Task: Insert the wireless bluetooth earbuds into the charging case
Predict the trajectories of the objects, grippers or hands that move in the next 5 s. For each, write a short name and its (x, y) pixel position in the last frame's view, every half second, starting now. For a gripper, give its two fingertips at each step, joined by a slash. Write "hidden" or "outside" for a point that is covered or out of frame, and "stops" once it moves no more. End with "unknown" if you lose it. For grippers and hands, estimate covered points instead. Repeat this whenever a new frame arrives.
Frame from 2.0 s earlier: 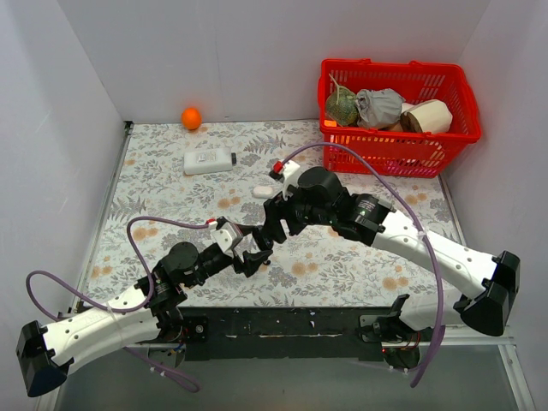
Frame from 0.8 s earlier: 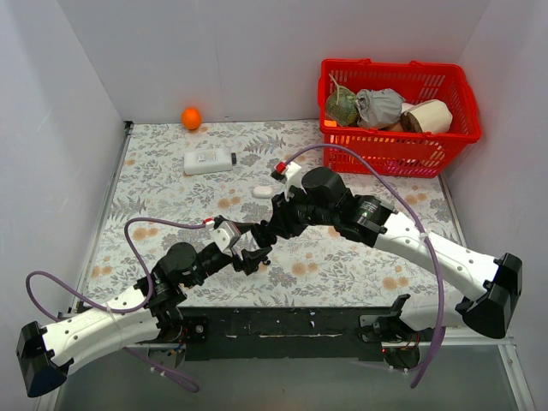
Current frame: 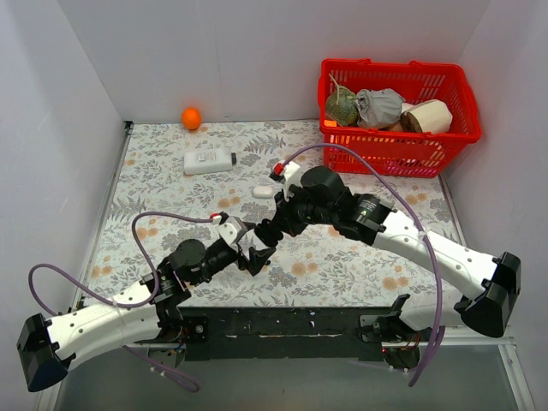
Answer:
black charging case: (268, 232) (279, 225) (277, 234) (276, 235) (274, 237) (272, 240) (272, 241) (265, 242) (246, 237) (231, 230) (225, 229)
robot's left gripper: (255, 224)/(275, 247) (257, 225)/(278, 249) (274, 238)/(281, 260) (276, 237)/(279, 255) (276, 236)/(279, 253) (276, 240)/(278, 251) (276, 242)/(277, 250) (270, 245)/(272, 253) (242, 237)/(246, 243) (234, 231)/(239, 236) (230, 231)/(235, 236)
robot's right gripper: (271, 223)/(271, 223) (280, 213)/(280, 213) (276, 224)/(276, 224) (276, 224)/(276, 224) (272, 227)/(272, 227) (271, 228)/(271, 228) (270, 228)/(270, 228) (270, 222)/(281, 203) (287, 237)/(291, 232) (273, 263)/(278, 259) (262, 265)/(268, 259)

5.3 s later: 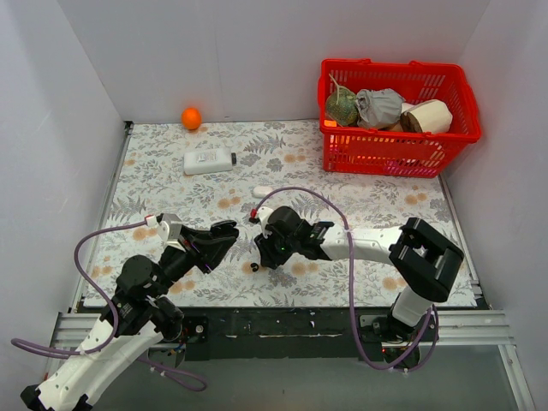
black charging case: (224, 229) (224, 229) (224, 229) (226, 229) (242, 228) (272, 228) (281, 232) (280, 237) (278, 235) (278, 234) (277, 229)
black earbud: hidden hidden hidden hidden hidden (291, 233) (296, 249) hidden hidden hidden hidden
robot's left gripper: (229, 231)/(235, 236) (229, 231)/(235, 236) (230, 232)/(235, 236) (230, 232)/(235, 236) (236, 227)/(241, 232) (278, 233)/(280, 240) (285, 237)/(284, 246) (284, 241)/(283, 250) (283, 241)/(282, 249) (283, 239)/(282, 248) (283, 236)/(283, 244)
robot's right gripper: (261, 263)/(267, 257) (259, 262)/(265, 256) (262, 258)/(268, 253) (268, 253)/(268, 253) (281, 224)/(281, 224) (297, 234)/(297, 234) (298, 248)/(298, 248) (291, 241)/(291, 241) (286, 238)/(286, 238) (285, 238)/(285, 237) (284, 243)/(287, 230)

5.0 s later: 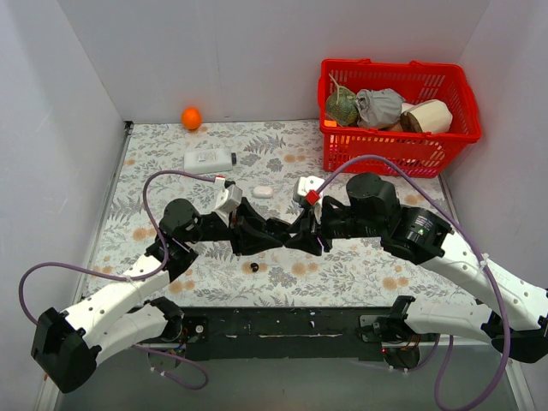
black charging case: (277, 229) (254, 224) (236, 225) (233, 229) (231, 232) (230, 234) stops
robot's left gripper: (283, 235)/(283, 243) (253, 220)/(257, 229) (242, 227)/(246, 234) (238, 231)/(242, 239) (236, 233)/(241, 241) (235, 235)/(239, 243) stops
robot's right gripper: (285, 243)/(287, 229) (294, 243)/(300, 233) (273, 267)/(279, 261) (264, 259)/(264, 259) (256, 273)/(256, 273) (246, 265)/(246, 265) (240, 257)/(242, 255) (245, 256)/(249, 250) (247, 262)/(252, 255) (244, 259)/(249, 251) (243, 262)/(248, 253)

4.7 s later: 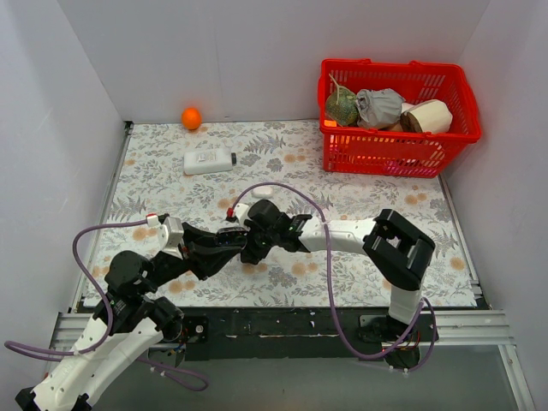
black charging case: (231, 237) (231, 238) (231, 238) (231, 238) (231, 238) (231, 239) (231, 239) (231, 239) (231, 238) (252, 230) (274, 231)
robot's left gripper: (237, 237)/(241, 245) (237, 238)/(241, 246) (237, 239)/(241, 246) (237, 239)/(241, 247) (237, 238)/(240, 246) (237, 239)/(241, 247) (237, 240)/(241, 248) (237, 240)/(241, 248) (237, 240)/(240, 248) (254, 227)/(257, 234) (283, 235)/(283, 243)
robot's right gripper: (242, 260)/(247, 251) (244, 263)/(249, 254) (246, 262)/(251, 254) (244, 261)/(255, 247) (239, 272)/(247, 258) (240, 270)/(248, 256) (245, 261)/(251, 252) (251, 253)/(251, 253) (272, 241)/(272, 241) (291, 206)/(291, 206) (296, 230)/(296, 230)

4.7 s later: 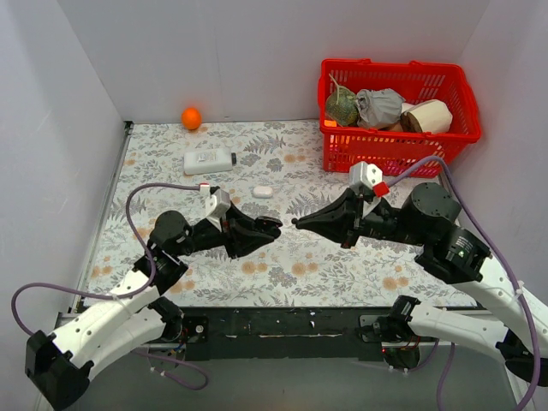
black charging case: (268, 226) (280, 235) (279, 239) (279, 240) (278, 241) (278, 239) (278, 236) (278, 236) (276, 232) (267, 222) (249, 207)
robot's left gripper: (272, 230)/(274, 237) (286, 241)/(284, 249) (285, 246)/(283, 253) (284, 246)/(283, 254) (283, 246)/(282, 254) (283, 244)/(282, 252) (282, 242)/(281, 250) (281, 240)/(280, 248) (281, 234)/(281, 243) (276, 213)/(280, 218) (250, 210)/(255, 208)
robot's right gripper: (298, 220)/(298, 220) (291, 233)/(291, 233) (282, 235)/(282, 235) (277, 236)/(277, 236) (273, 237)/(273, 237) (271, 242)/(273, 232) (283, 220)/(287, 209) (285, 211)/(285, 211) (279, 224)/(279, 224) (303, 209)/(303, 209) (314, 246)/(314, 246)

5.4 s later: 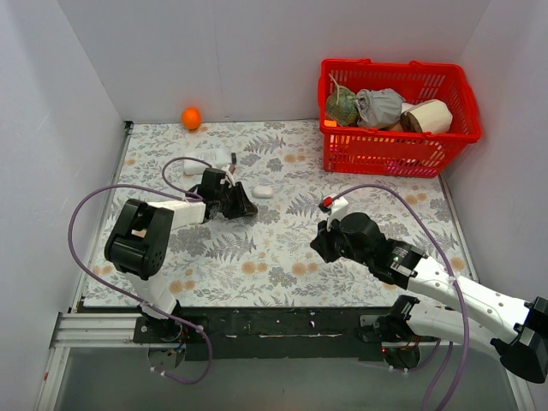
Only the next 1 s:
robot's left gripper: (249, 213)/(255, 211) (233, 212)/(255, 205) (195, 207)/(219, 192)

